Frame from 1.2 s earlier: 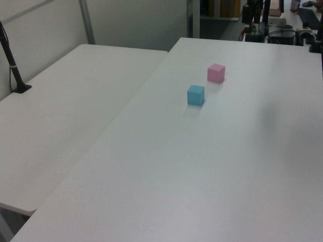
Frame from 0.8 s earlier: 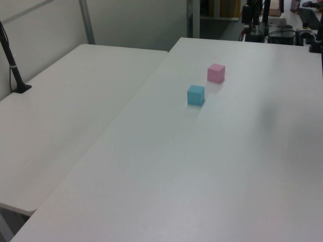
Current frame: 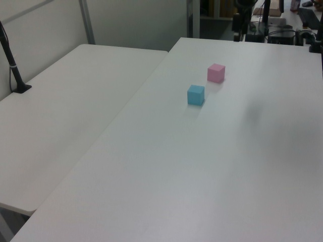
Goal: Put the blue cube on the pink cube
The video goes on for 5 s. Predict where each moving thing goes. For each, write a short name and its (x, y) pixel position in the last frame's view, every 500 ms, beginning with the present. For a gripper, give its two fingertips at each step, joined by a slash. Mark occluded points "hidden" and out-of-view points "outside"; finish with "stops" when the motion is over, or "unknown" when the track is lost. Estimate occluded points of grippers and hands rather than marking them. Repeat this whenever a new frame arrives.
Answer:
blue cube: (196, 95) (196, 95) (196, 95) (196, 95) (196, 95) (196, 80) (207, 55) (217, 54) (219, 61) stops
gripper: (244, 34)/(237, 42) (213, 62)/(206, 71) (208, 80)/(201, 89) (200, 86)/(192, 95) (199, 94)/(192, 104) (194, 87)/(190, 94) (211, 51)/(206, 57) (219, 55)/(215, 61) (221, 61)/(217, 67) stops

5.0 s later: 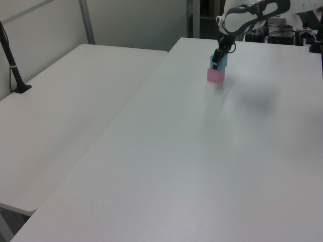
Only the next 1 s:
gripper: (223, 61)/(215, 69) (224, 42)/(216, 50) (246, 25)/(239, 33)

